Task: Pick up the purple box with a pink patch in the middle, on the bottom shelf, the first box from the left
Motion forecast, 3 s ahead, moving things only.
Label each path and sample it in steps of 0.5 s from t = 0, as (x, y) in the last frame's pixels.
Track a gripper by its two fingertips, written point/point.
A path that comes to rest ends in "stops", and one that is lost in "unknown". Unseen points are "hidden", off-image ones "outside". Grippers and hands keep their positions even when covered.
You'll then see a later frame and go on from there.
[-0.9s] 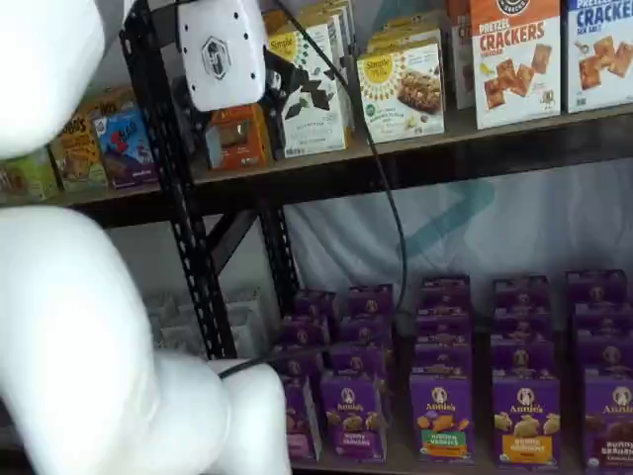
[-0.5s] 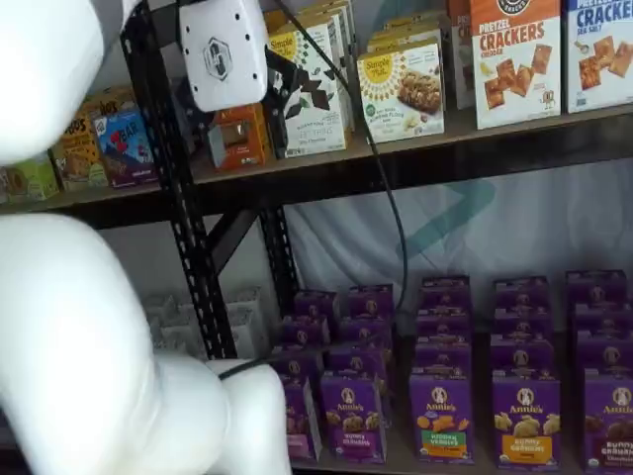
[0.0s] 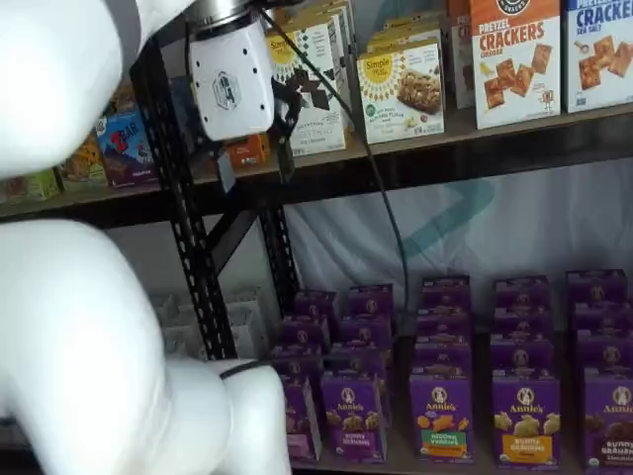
gripper: (229, 182)/(284, 174) (241, 224)/(292, 219) (250, 268)/(298, 265) (266, 319)/(310, 318) (275, 362)/(317, 362) (276, 383)/(316, 385) (277, 384)/(315, 385)

